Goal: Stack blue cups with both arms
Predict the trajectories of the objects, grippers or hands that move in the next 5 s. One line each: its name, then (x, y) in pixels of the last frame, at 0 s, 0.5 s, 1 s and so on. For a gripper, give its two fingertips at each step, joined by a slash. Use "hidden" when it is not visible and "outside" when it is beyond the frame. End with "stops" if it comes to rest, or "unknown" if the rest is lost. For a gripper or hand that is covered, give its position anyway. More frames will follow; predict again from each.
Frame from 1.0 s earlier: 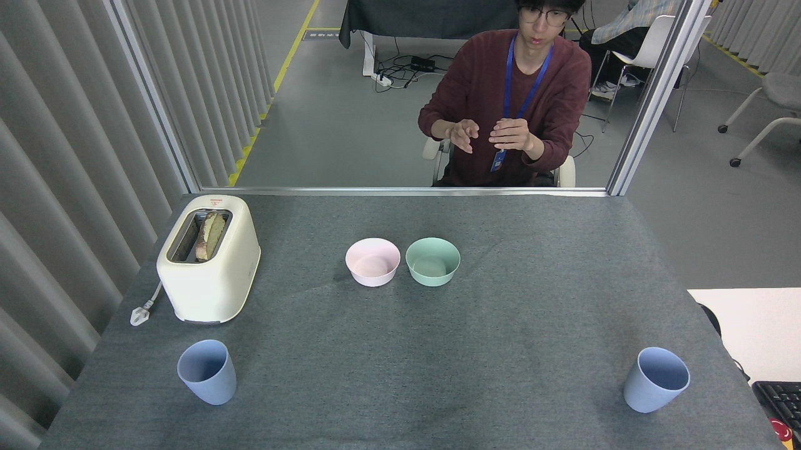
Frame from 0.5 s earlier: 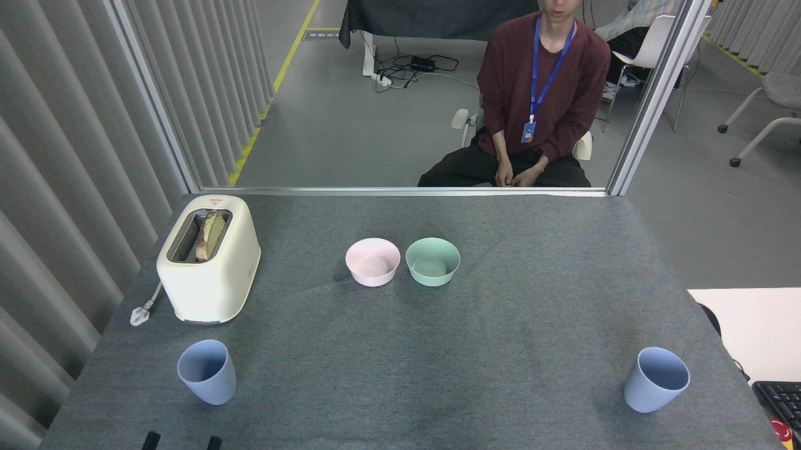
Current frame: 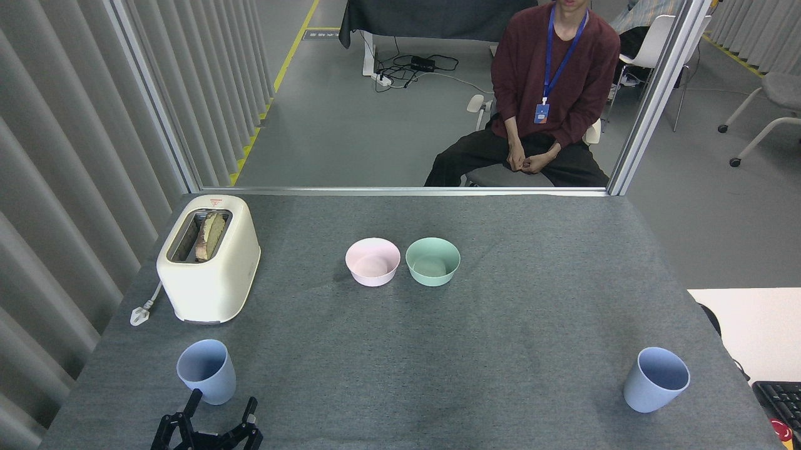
blue cup: (208, 371) (208, 371) (208, 371) (206, 369) (211, 366) (279, 390) (434, 430) (438, 427) stops
robot's left gripper: (197, 388)/(249, 394) (186, 395)/(238, 399) (175, 397)/(228, 397) (175, 376)/(227, 375) (192, 347)/(229, 347) (283, 369)/(302, 377) (424, 395)/(463, 438) (422, 396)/(464, 439) (395, 404)/(438, 444) (253, 400)/(300, 416) (147, 408)/(200, 405)
robot's right gripper: outside outside outside outside outside outside outside outside outside outside (708, 428)/(645, 417)

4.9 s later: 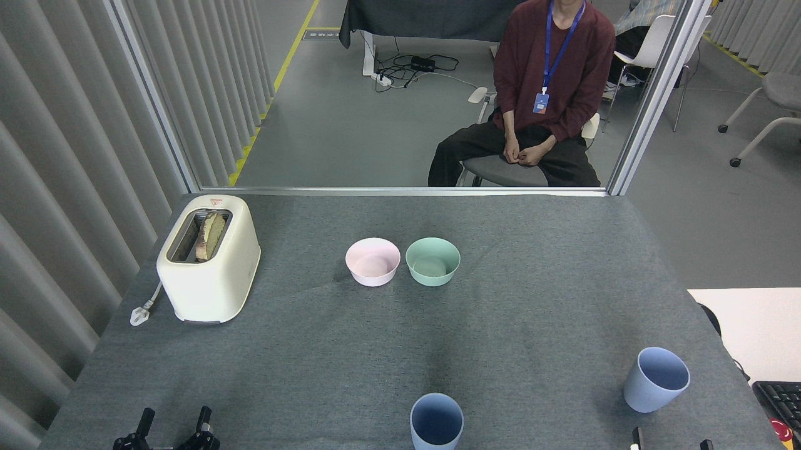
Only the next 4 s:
blue cup: (655, 380) (655, 380) (658, 371) (648, 368) (587, 357) (456, 379) (435, 394) (442, 409) (443, 409)
robot's left gripper: (148, 407)/(201, 404) (149, 408)/(202, 405) (148, 412)/(201, 409) (148, 413)/(201, 410) (147, 421)/(201, 418) (148, 427)/(202, 424) stops
robot's right gripper: (708, 438)/(644, 426) (709, 398)/(649, 388) (699, 379)/(641, 369) (659, 351)/(640, 349) (576, 335)/(568, 337) (443, 358)/(435, 362) (427, 371)/(420, 376) (458, 368)/(405, 400) (579, 333)/(521, 343)

